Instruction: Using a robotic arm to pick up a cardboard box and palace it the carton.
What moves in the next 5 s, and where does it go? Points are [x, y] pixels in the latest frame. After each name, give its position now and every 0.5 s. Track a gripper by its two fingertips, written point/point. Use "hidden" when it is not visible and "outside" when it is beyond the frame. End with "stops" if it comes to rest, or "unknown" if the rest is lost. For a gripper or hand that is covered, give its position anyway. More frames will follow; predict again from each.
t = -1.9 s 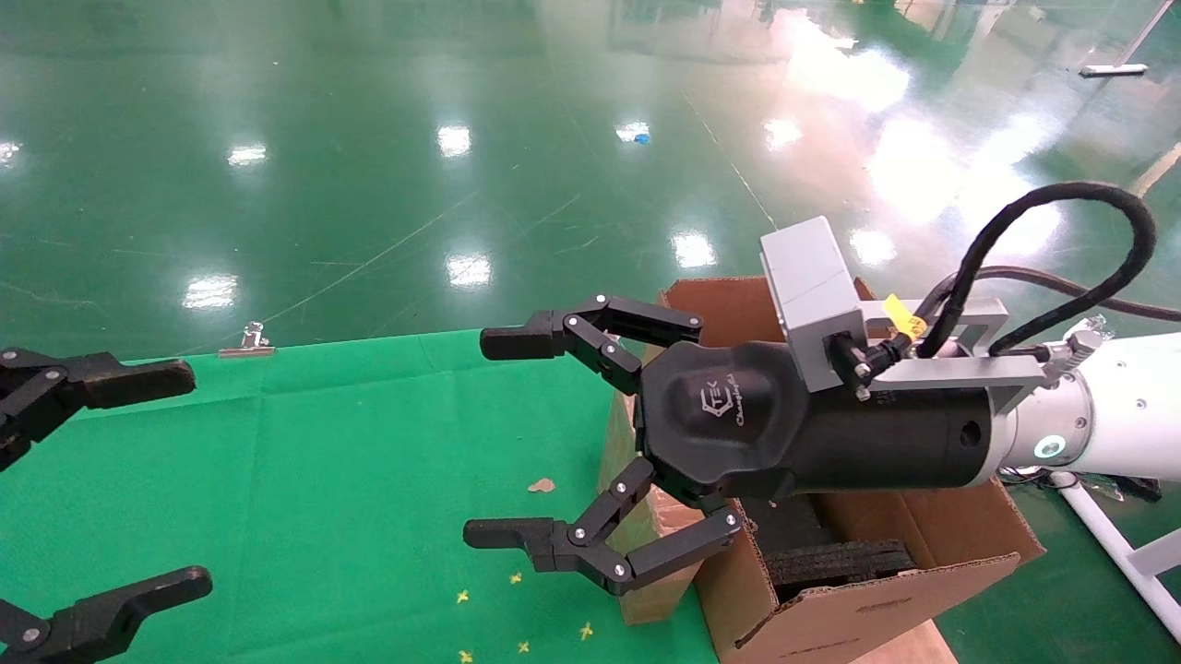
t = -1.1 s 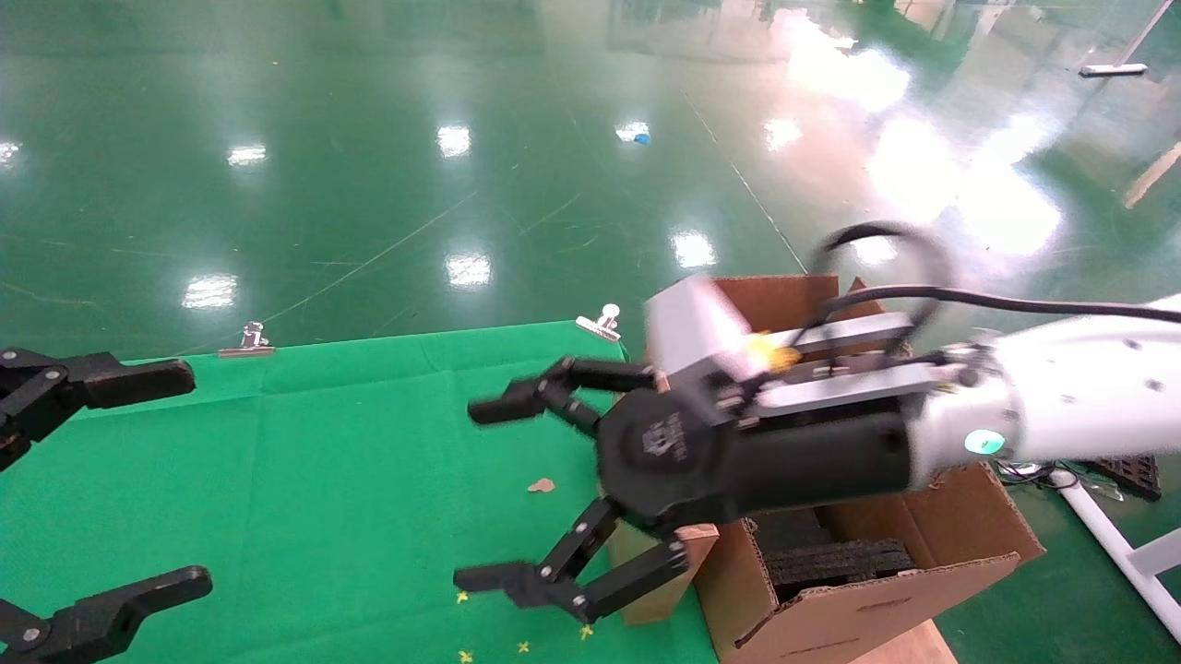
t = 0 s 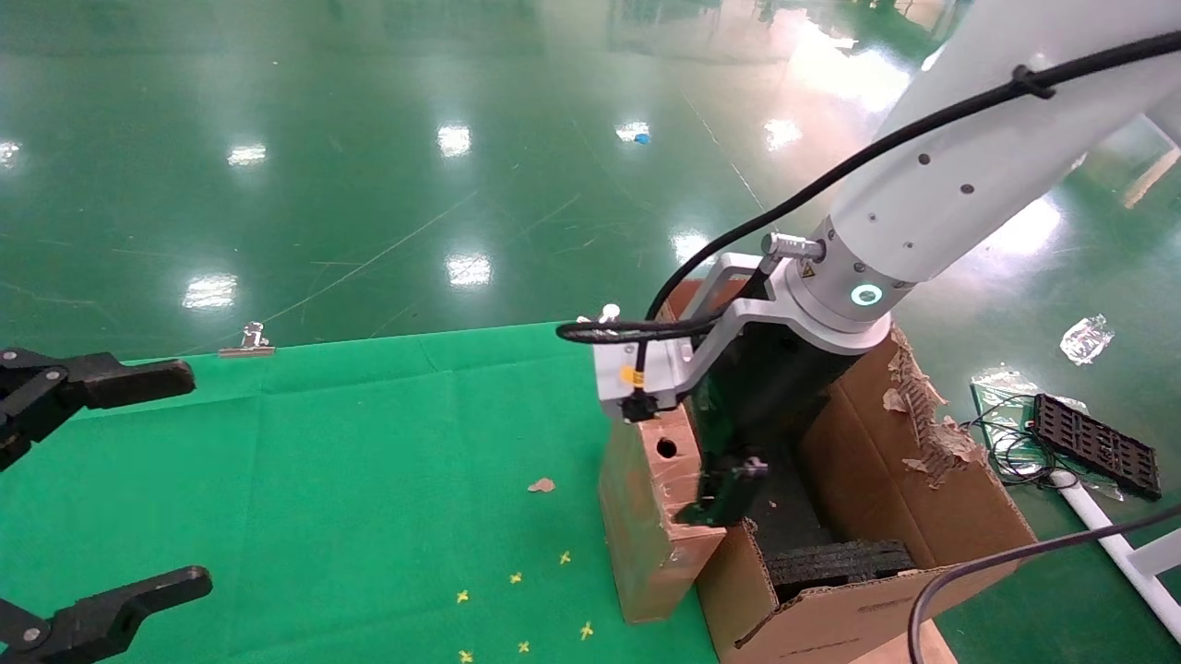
small brown cardboard box: [655, 496] [653, 496] [651, 496] [652, 496] [653, 496] [655, 496] [664, 496] [659, 398] [812, 173] [907, 344] [910, 402]
robot's left gripper: outside/[41, 466] outside/[41, 466] outside/[41, 466] outside/[41, 466] outside/[41, 466] outside/[42, 466] [65, 651]/[57, 475] [92, 600]/[86, 502] [101, 561]/[99, 532] [102, 557]/[100, 535] [96, 590]/[90, 509]
robot's right gripper: [668, 534]/[652, 447] [707, 543]/[688, 458] [694, 500]/[703, 424] [652, 434]/[703, 397] [630, 468]/[685, 437] [634, 496]/[687, 464] [651, 507]/[690, 482] [668, 391]/[685, 378] [807, 243]/[820, 235] [909, 359]/[923, 355] [922, 422]/[937, 419]

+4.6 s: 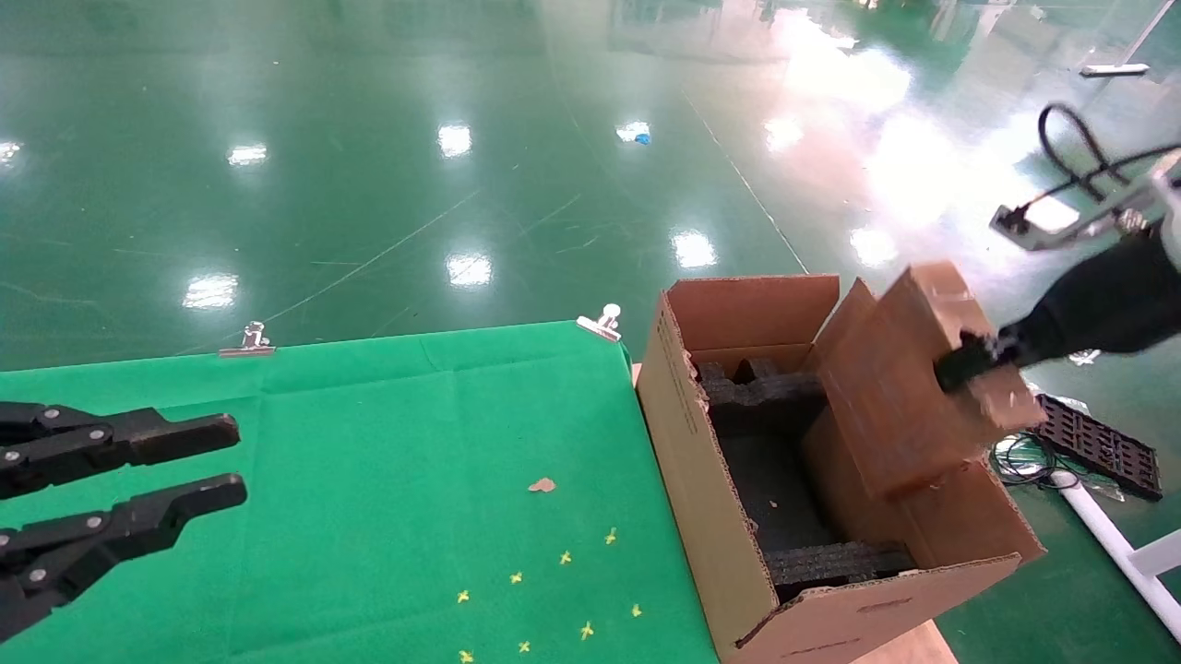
small brown cardboard box: [926, 378] [906, 408] [886, 438] [873, 454] [864, 460] [859, 467] [825, 485] stops
robot's left gripper: [101, 561]/[99, 531] [92, 600]/[86, 502] [65, 652]/[57, 475] outside/[42, 466] stops
robot's right gripper: [916, 377]/[930, 374] [921, 427]/[935, 425] [898, 450]/[910, 447] [868, 470]/[878, 467] [861, 481]/[871, 478] [859, 476]/[881, 469] [854, 441]/[896, 423] [853, 328]/[903, 296] [764, 319]/[806, 285] [633, 368]/[666, 326] [542, 408]/[568, 346]

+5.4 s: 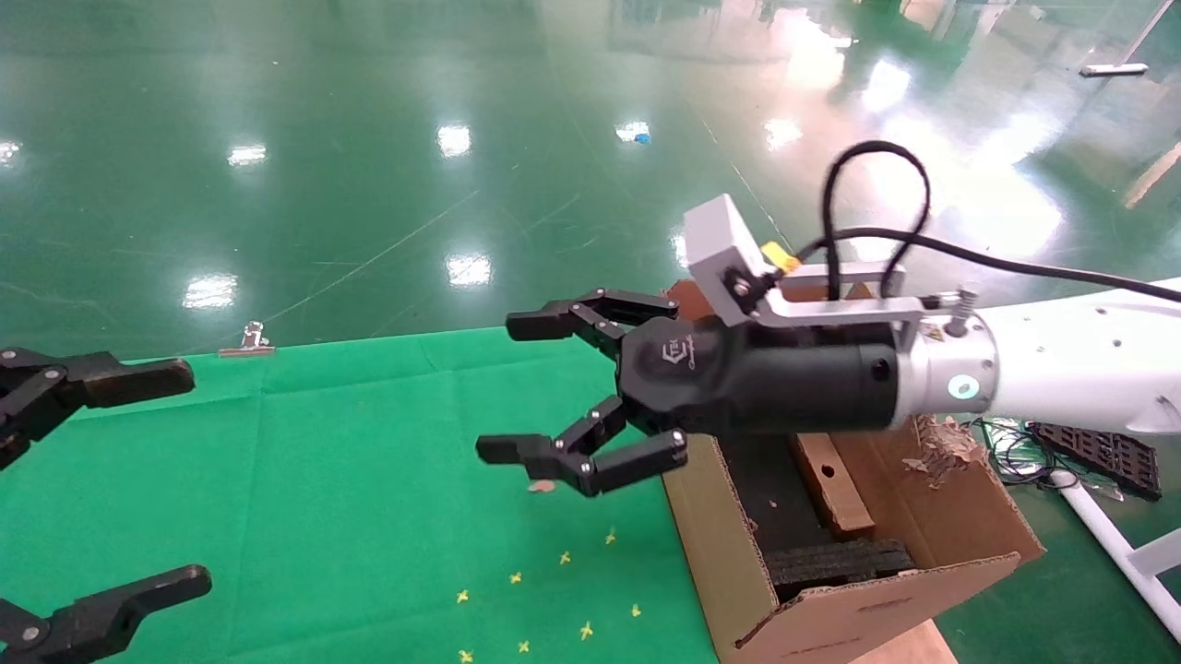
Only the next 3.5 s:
robot's right gripper: [500, 453]/[518, 358] [493, 543]/[497, 390] stops

